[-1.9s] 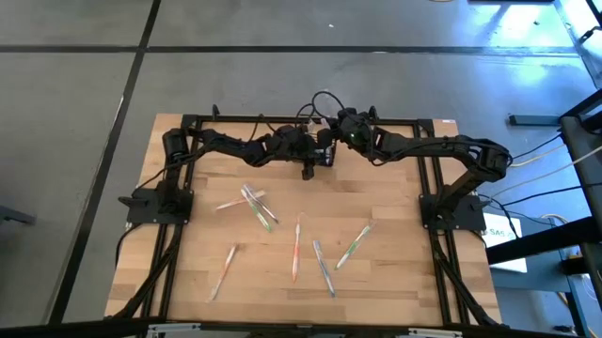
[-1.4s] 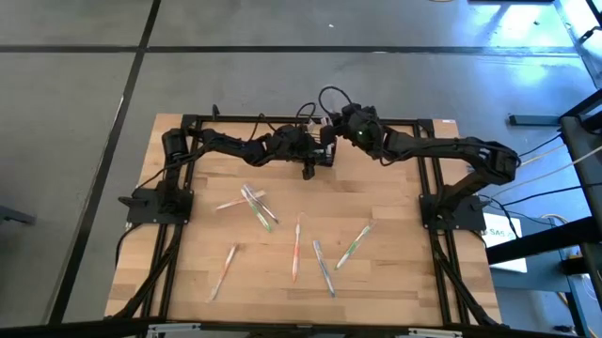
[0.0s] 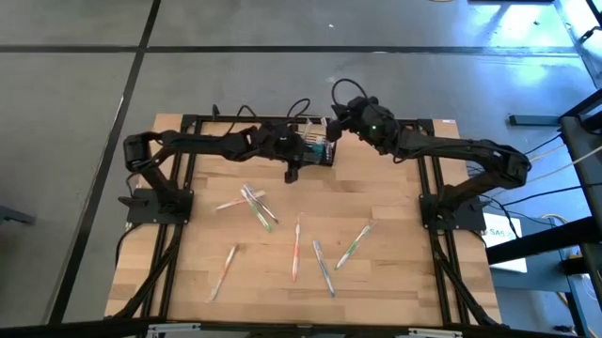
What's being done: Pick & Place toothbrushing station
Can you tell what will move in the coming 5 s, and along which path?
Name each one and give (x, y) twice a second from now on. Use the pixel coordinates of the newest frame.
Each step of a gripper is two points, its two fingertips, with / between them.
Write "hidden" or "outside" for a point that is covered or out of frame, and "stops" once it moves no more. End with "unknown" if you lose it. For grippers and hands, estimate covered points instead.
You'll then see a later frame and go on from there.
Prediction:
blue toothbrush in clear wrapper: (333, 115) (336, 116) (338, 119) (338, 121) (335, 126) (333, 130) (331, 134) stops
robot's left gripper: (314, 153)/(314, 163) (299, 160)/(299, 170) (289, 156)/(290, 166) stops
robot's right gripper: (334, 105)/(334, 105) (336, 108)/(337, 107) (341, 108)/(342, 108) (342, 106)/(343, 105) (338, 111)/(339, 111) (333, 120)/(335, 119) (330, 124)/(331, 123) (329, 129)/(331, 128) (326, 133)/(333, 128) (329, 127)/(338, 121) (338, 132)/(347, 124)

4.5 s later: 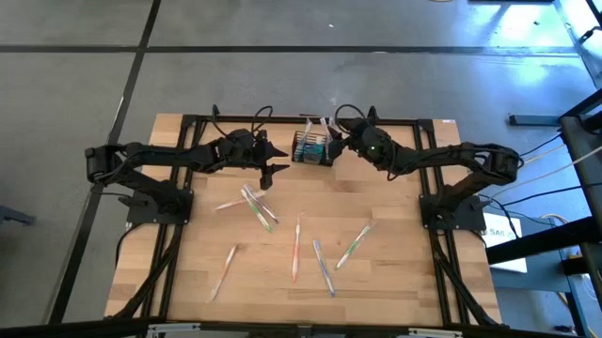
pale pink toothbrush: (241, 200) (241, 200) (241, 200) (241, 200) (241, 200) (241, 200) (241, 200) (241, 200) (241, 202) (241, 204) (242, 218)
green and white toothbrush: (256, 210) (256, 210) (256, 210) (256, 210) (256, 210) (256, 210) (256, 210) (256, 210) (256, 210) (258, 212) (265, 228)
dark gray and white toothbrush: (261, 204) (261, 204) (261, 204) (261, 204) (261, 204) (261, 204) (261, 204) (261, 204) (261, 205) (261, 206) (269, 218)
robot's left gripper: (288, 156)/(289, 166) (286, 158)/(287, 168) (273, 164)/(276, 173) (256, 188)/(259, 196) (243, 206)/(247, 213) (242, 194)/(249, 199) (234, 198)/(239, 205) (235, 198)/(239, 206) (237, 201)/(239, 205) (236, 206)/(237, 207) (240, 221)/(241, 221)
robot's right gripper: (329, 127)/(338, 121) (338, 132)/(347, 124) (349, 140)/(358, 132) (349, 138)/(358, 130) (348, 132)/(357, 124) (347, 130)/(357, 122) (347, 131)/(357, 123) stops

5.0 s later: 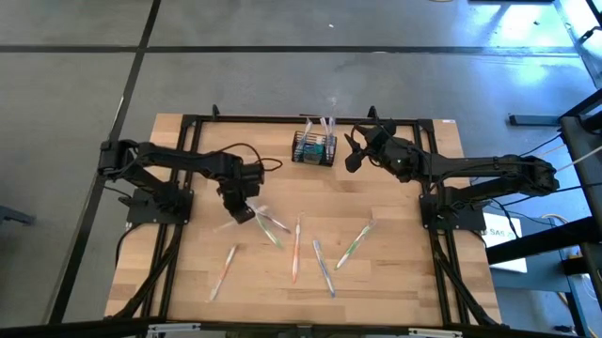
pale pink toothbrush: (242, 218) (245, 214) (247, 216) (250, 207) (266, 191) (282, 164) (296, 144) (303, 137) (301, 135) stops
green and white toothbrush: (265, 228) (266, 225) (276, 238) (283, 240) stops
robot's left gripper: (240, 221)/(241, 221) (243, 218)/(243, 219) (244, 219)/(244, 219) (247, 211)/(248, 211) (265, 193)/(265, 193) (282, 167)/(282, 167) (295, 145)/(295, 146) (305, 134)/(305, 135) (300, 128)/(300, 129) (301, 129)/(301, 130) (302, 134)/(302, 135)

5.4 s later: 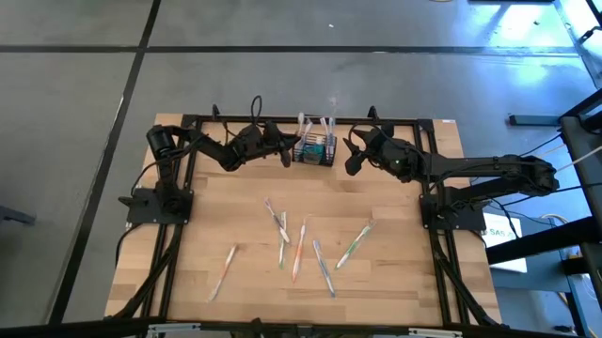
robot's left gripper: (300, 137)/(301, 138) (300, 137)/(302, 140) (300, 138)/(304, 144) (300, 135)/(305, 143) (297, 140)/(302, 148) (296, 139)/(302, 149) (291, 138)/(297, 148) (281, 121)/(289, 131) (283, 112)/(291, 120) (288, 120)/(297, 128) (292, 119)/(300, 126)

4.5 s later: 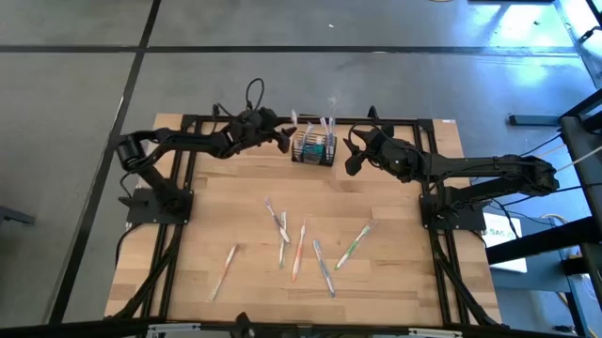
robot's left gripper: (288, 120)/(297, 128) (292, 119)/(300, 126) (297, 124)/(299, 127) (302, 134)/(303, 135) (302, 136)/(303, 138) (301, 136)/(305, 140) (301, 134)/(307, 144) (302, 135)/(307, 145) (300, 133)/(306, 144) (290, 129)/(297, 140) (279, 146)/(285, 158)

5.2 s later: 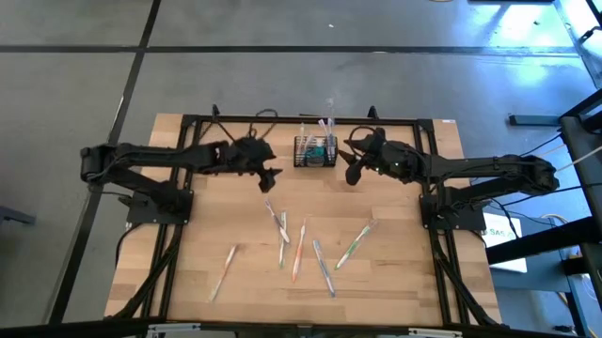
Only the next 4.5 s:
robot's left gripper: (276, 158)/(282, 170) (273, 172)/(278, 186) (278, 168)/(283, 182) stops
robot's right gripper: (337, 151)/(344, 142) (332, 175)/(336, 167) (335, 196)/(337, 191) (349, 215)/(353, 212) (359, 225)/(363, 223) (358, 237)/(370, 233) (361, 239)/(375, 238) (357, 236)/(370, 236) (358, 235)/(370, 237) (359, 229)/(369, 229)

